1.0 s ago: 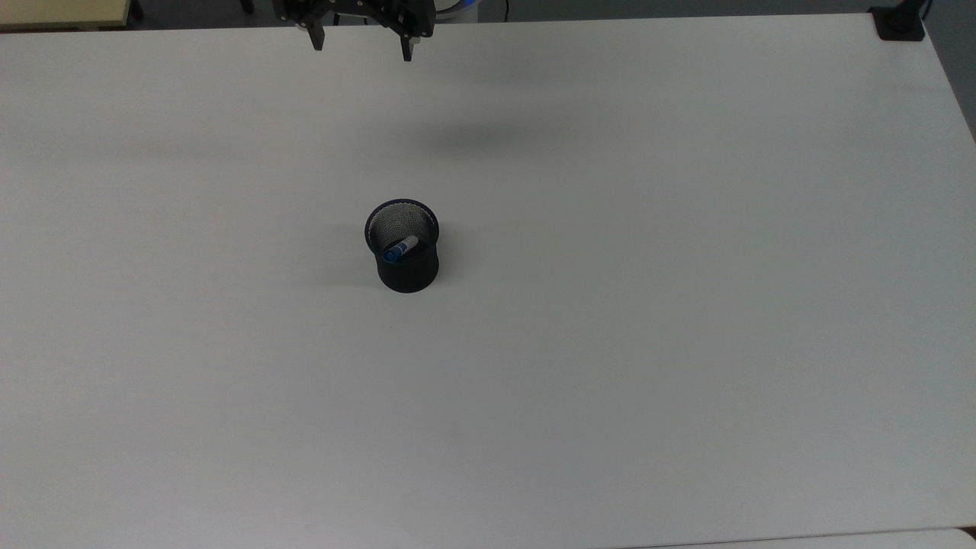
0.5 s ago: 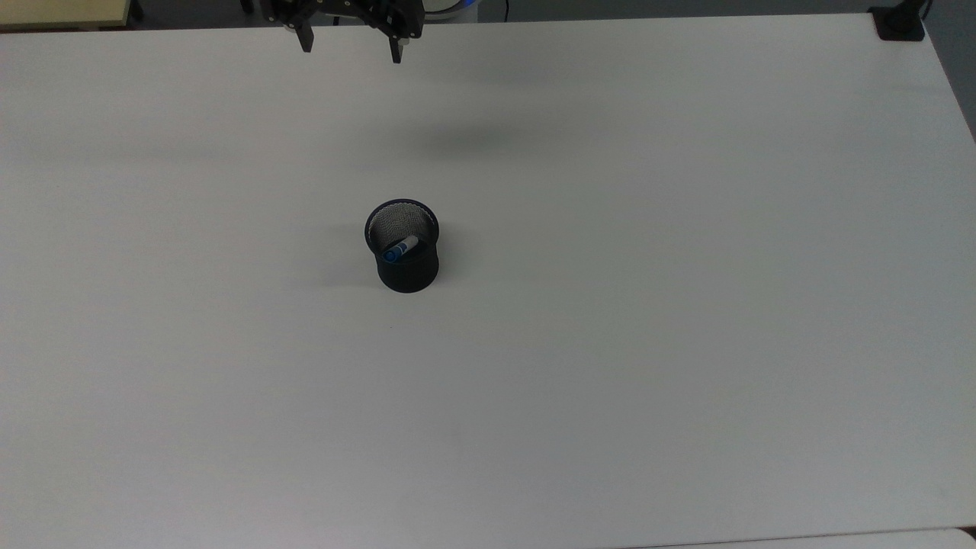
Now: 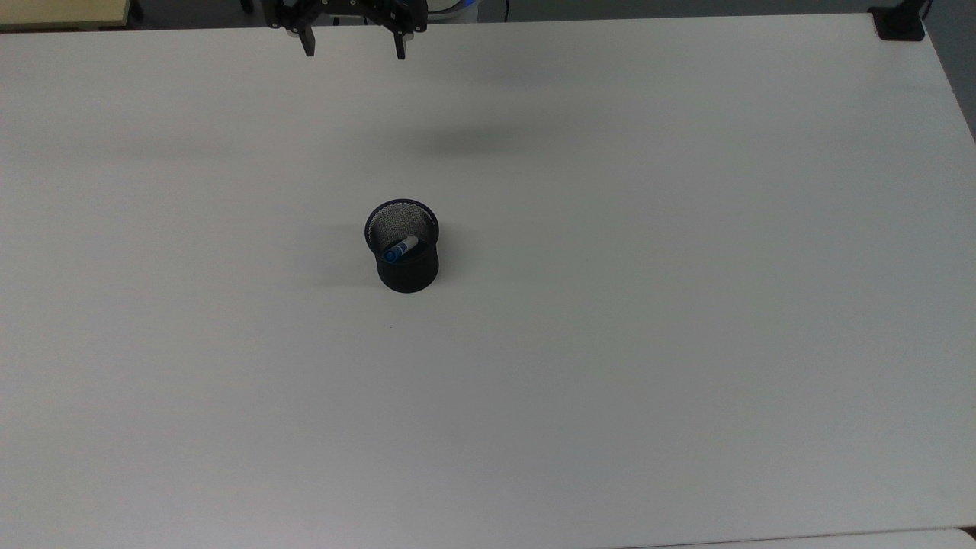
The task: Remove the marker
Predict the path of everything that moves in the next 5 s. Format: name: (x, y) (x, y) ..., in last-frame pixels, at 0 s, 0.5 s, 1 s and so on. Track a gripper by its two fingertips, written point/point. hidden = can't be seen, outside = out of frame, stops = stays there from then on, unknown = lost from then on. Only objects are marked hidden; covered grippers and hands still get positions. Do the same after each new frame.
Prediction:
blue and white marker: (403, 247) (403, 247) (403, 247) (403, 247) (403, 247) (403, 247) (394, 249) (382, 244) (406, 207) (469, 145) hidden
gripper: (318, 55)/(400, 57) (322, 58)/(404, 59) (334, 127)/(409, 126) (340, 209)/(409, 209) (360, 253)/(416, 252) (383, 268)/(417, 267) (390, 269)/(404, 269) (372, 271)/(387, 271) (357, 236)/(374, 237) (440, 174)/(457, 173) (564, 163)/(578, 160)

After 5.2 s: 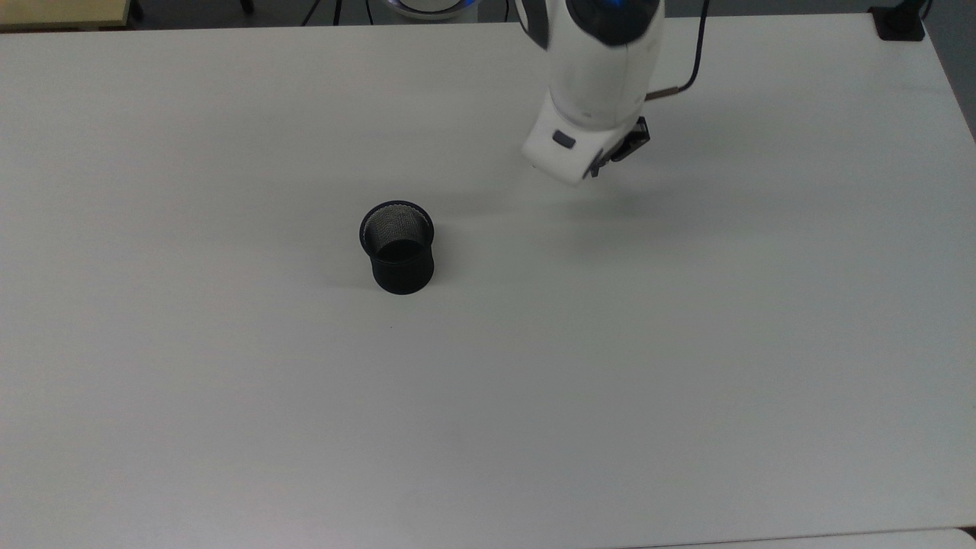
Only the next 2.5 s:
gripper: (581, 176)/(595, 173) (574, 179)/(587, 177) (563, 201)/(584, 199) (549, 210)/(598, 205) (477, 173)/(553, 172) (376, 94)/(458, 104)

